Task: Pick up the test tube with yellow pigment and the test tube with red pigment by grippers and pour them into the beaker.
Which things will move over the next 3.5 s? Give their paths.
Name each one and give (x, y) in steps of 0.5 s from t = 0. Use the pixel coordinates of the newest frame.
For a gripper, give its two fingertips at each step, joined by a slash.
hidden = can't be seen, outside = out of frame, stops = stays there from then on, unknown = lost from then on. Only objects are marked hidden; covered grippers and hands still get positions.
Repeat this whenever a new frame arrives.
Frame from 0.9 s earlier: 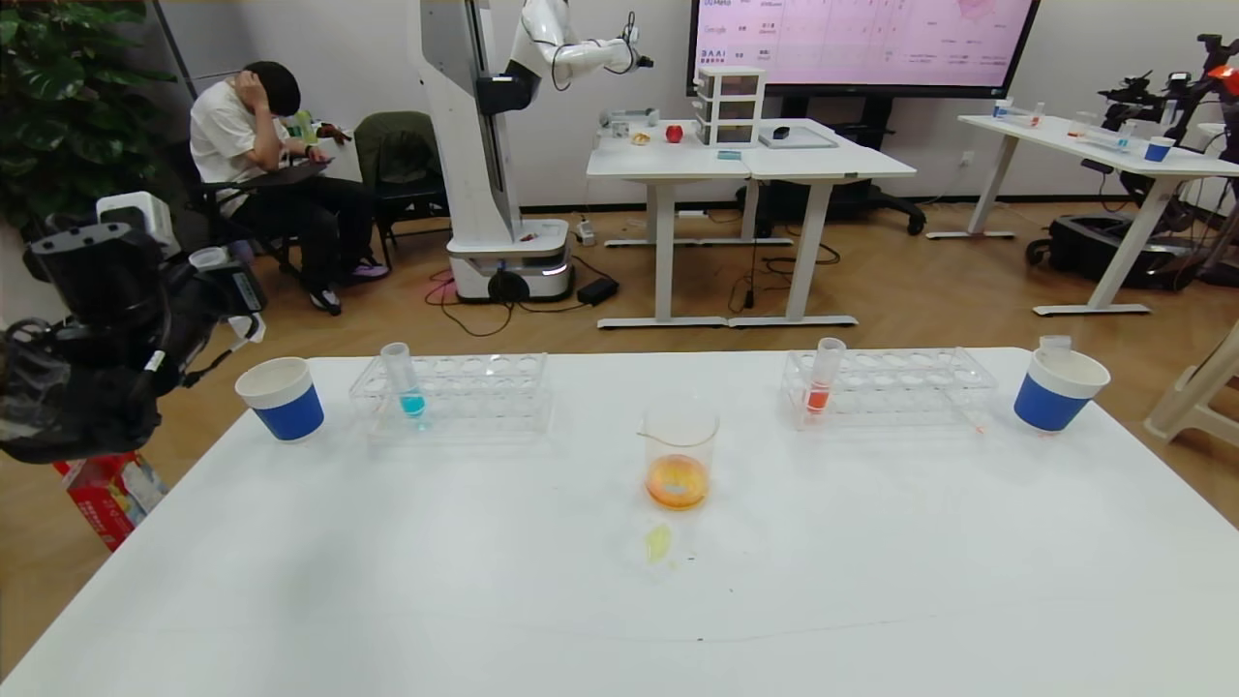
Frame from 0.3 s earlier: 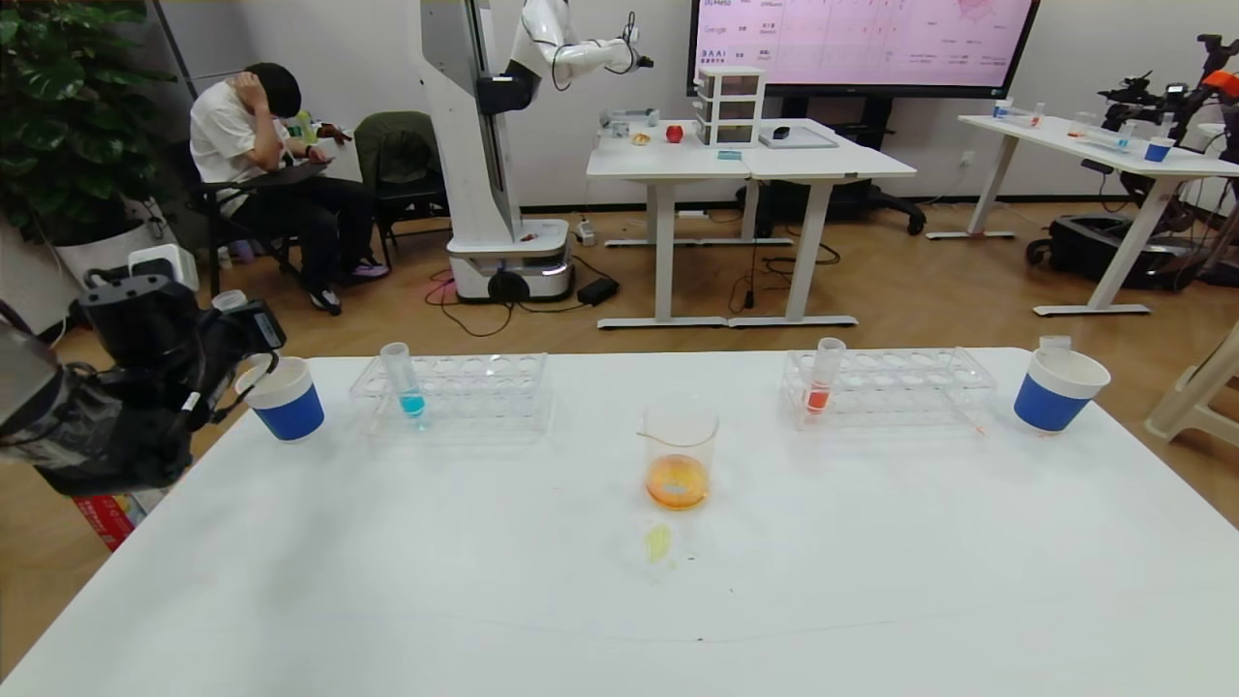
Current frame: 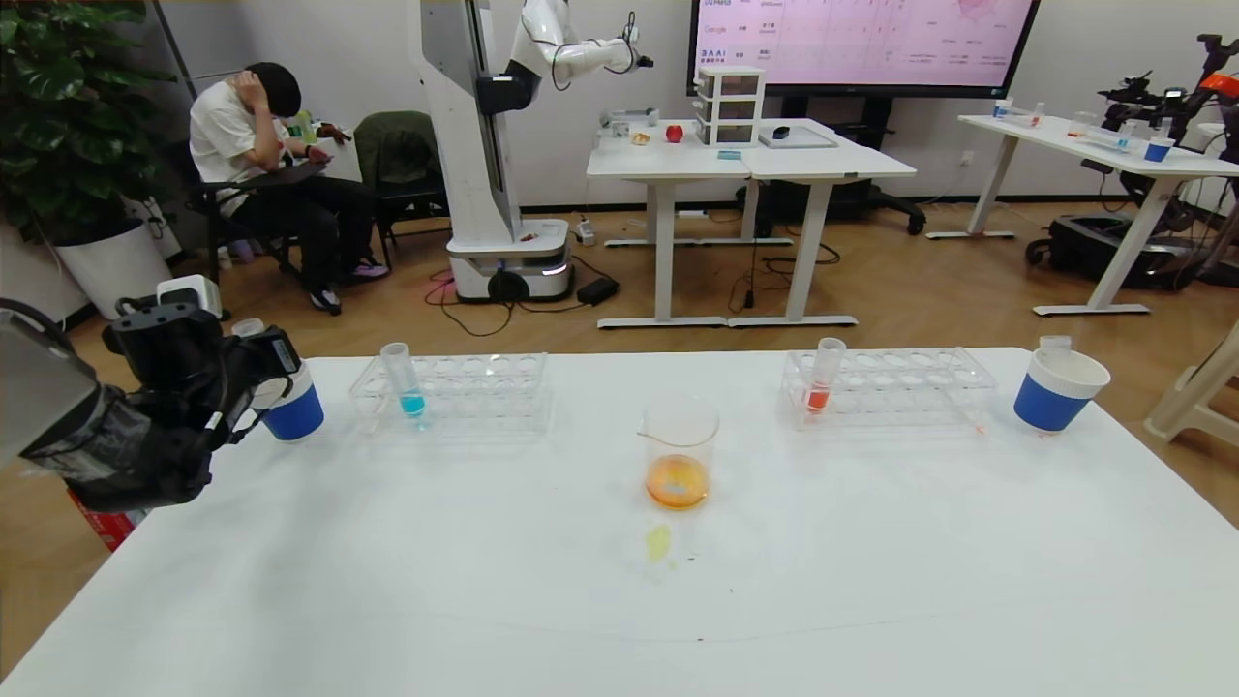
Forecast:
empty clear test tube: (271, 368) (275, 377) (292, 391) stops
left gripper: (263, 362)/(292, 354) (260, 366)/(294, 358) (252, 335)/(304, 323) (331, 246)/(389, 235) (270, 214)/(326, 208) outside outside outside

